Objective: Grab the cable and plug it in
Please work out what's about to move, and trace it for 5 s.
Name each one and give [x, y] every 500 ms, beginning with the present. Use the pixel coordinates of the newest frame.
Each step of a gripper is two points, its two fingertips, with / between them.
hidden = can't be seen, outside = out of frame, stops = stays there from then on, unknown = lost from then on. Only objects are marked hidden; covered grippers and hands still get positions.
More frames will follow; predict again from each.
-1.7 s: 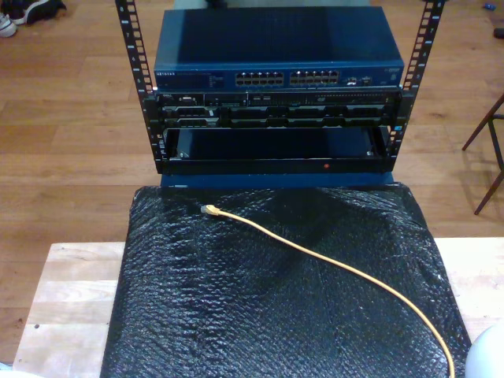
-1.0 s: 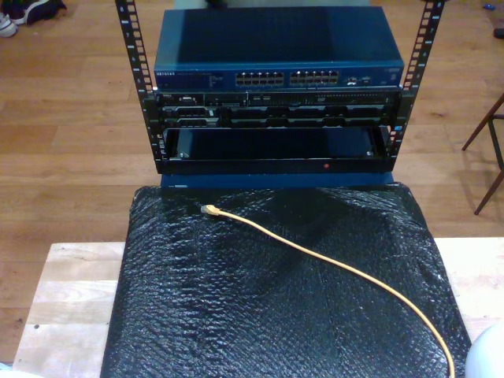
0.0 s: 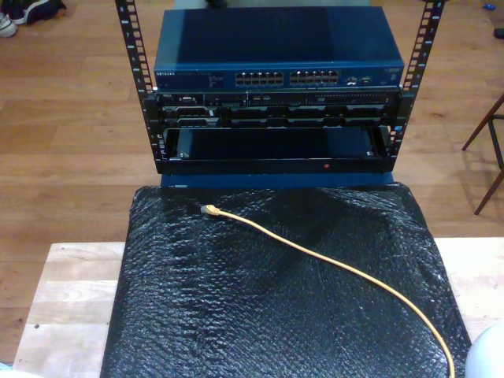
robot's left gripper: outside outside outside outside outside outside outside outside [16, 361]/outside [33, 351]/outside [57, 332]/outside
robot's right gripper: outside outside outside outside outside outside outside outside outside [475, 204]/[484, 155] [385, 210]/[392, 165]

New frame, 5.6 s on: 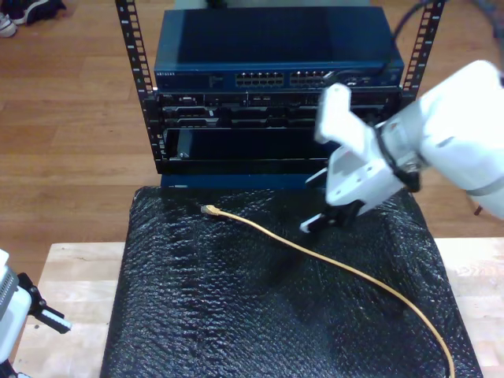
robot's right gripper: [314, 229]/[319, 187] [273, 233]/[276, 192] [245, 232]/[247, 194] [230, 220]/[234, 184] [221, 220]/[226, 186] [222, 220]/[230, 187] [223, 220]/[233, 187] [214, 226]/[226, 194] [217, 224]/[228, 199] [219, 221]/[227, 203] [222, 217]/[227, 206]

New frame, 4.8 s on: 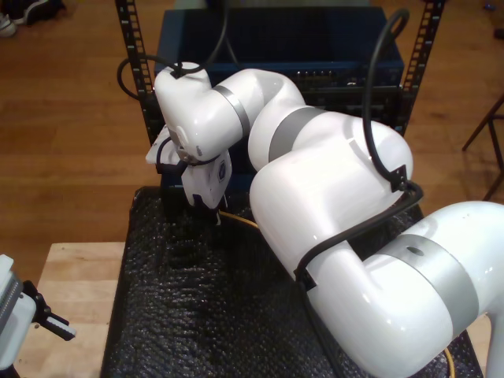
yellow ethernet cable: [343, 266] [343, 266] [341, 265] [342, 263] [357, 257] [382, 250] [408, 265] [412, 272] [407, 268] [401, 265] [400, 265]
robot's left gripper: [68, 338]/outside [68, 338]/outside [68, 338]/outside [69, 338]/outside [109, 314]/[88, 368] [186, 289]/[167, 338] [264, 253]/[245, 302] [291, 225]/[278, 274] [277, 203]/[267, 252] [297, 187]/[288, 236] [282, 178]/[275, 221]
robot's right gripper: [220, 219]/[226, 205] [222, 215]/[225, 207] [222, 215]/[224, 209] [213, 201]/[214, 195] [222, 179]/[222, 174] [278, 181]/[278, 175] [329, 203]/[329, 197] [344, 215]/[343, 207] [328, 208]/[328, 200] [317, 206]/[316, 198] [317, 205]/[317, 197]

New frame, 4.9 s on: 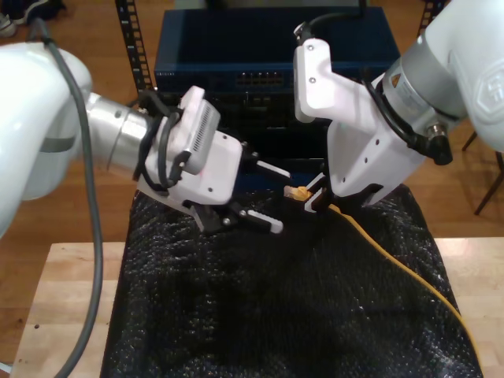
yellow ethernet cable: [400, 265] [399, 266] [396, 265] [396, 266] [396, 267] [396, 268] [396, 272] [393, 267] [393, 263] [392, 261] [389, 259]
robot's left gripper: [284, 182]/[276, 225] [280, 173]/[273, 214] [282, 181]/[276, 214] [282, 189]/[279, 209] [283, 193]/[281, 207] [286, 198]/[285, 204] [288, 196]/[287, 202] [287, 188]/[286, 192] [280, 177]/[278, 180] [275, 168]/[271, 169] [257, 146]/[252, 147]
robot's right gripper: [317, 204]/[317, 196] [316, 207]/[315, 199] [311, 208]/[310, 199] [310, 209]/[310, 201] [310, 209]/[310, 201] [310, 209]/[310, 201] [314, 210]/[311, 164] [325, 194]/[313, 129] [335, 172]/[327, 92] [291, 179]/[283, 96] [303, 166]/[299, 79]

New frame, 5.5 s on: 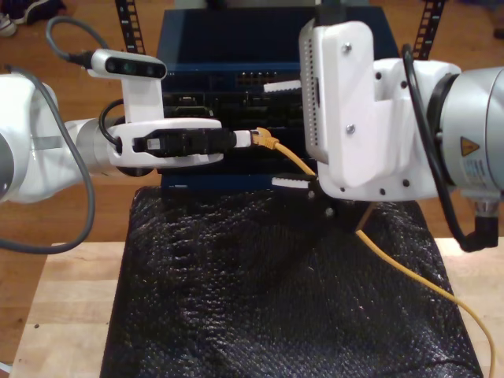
yellow ethernet cable: [386, 258] [388, 251] [388, 251] [391, 249] [395, 246] [398, 241] [402, 239] [408, 234] [408, 235] [408, 229] [440, 190]
robot's left gripper: [254, 148]/[248, 148] [251, 149]/[245, 149] [251, 150]/[244, 150] [251, 151]/[245, 150] [252, 152]/[245, 151] [251, 153]/[244, 152] [251, 153]/[244, 152] [252, 153]/[246, 153] [265, 154]/[210, 150] [186, 102]/[152, 104] [101, 151]/[85, 177]
robot's right gripper: [284, 177]/[276, 92] [280, 157]/[277, 104] [273, 163]/[269, 118] [271, 158]/[268, 123] [269, 155]/[267, 129] [269, 153]/[267, 129] [270, 149]/[268, 129] [269, 147]/[268, 135] [268, 146]/[268, 135] [269, 159]/[269, 149] [377, 165]/[378, 157]

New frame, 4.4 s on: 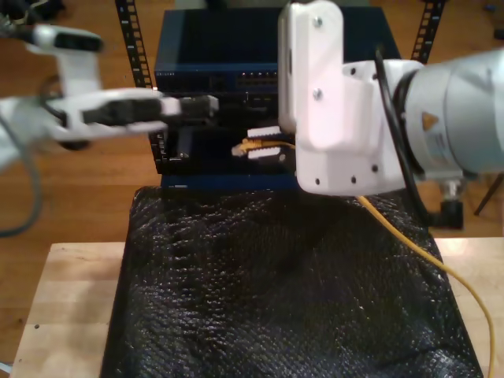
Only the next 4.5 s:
yellow ethernet cable: [402, 237] [434, 198] [454, 181] [455, 200] [452, 207] [451, 209] [448, 213] [441, 219] [435, 224] [437, 226]
robot's left gripper: [213, 113]/[178, 113] [117, 137]/[99, 157] [67, 226]/[43, 269] outside outside outside outside outside stops
robot's right gripper: [259, 151]/[259, 140] [374, 161]/[375, 153] [403, 173]/[405, 166] [407, 193]/[408, 187] [403, 201]/[404, 195] [403, 203]/[404, 198] [400, 205]/[401, 199] [374, 197]/[375, 192] [365, 171]/[366, 165] [361, 149]/[362, 142]

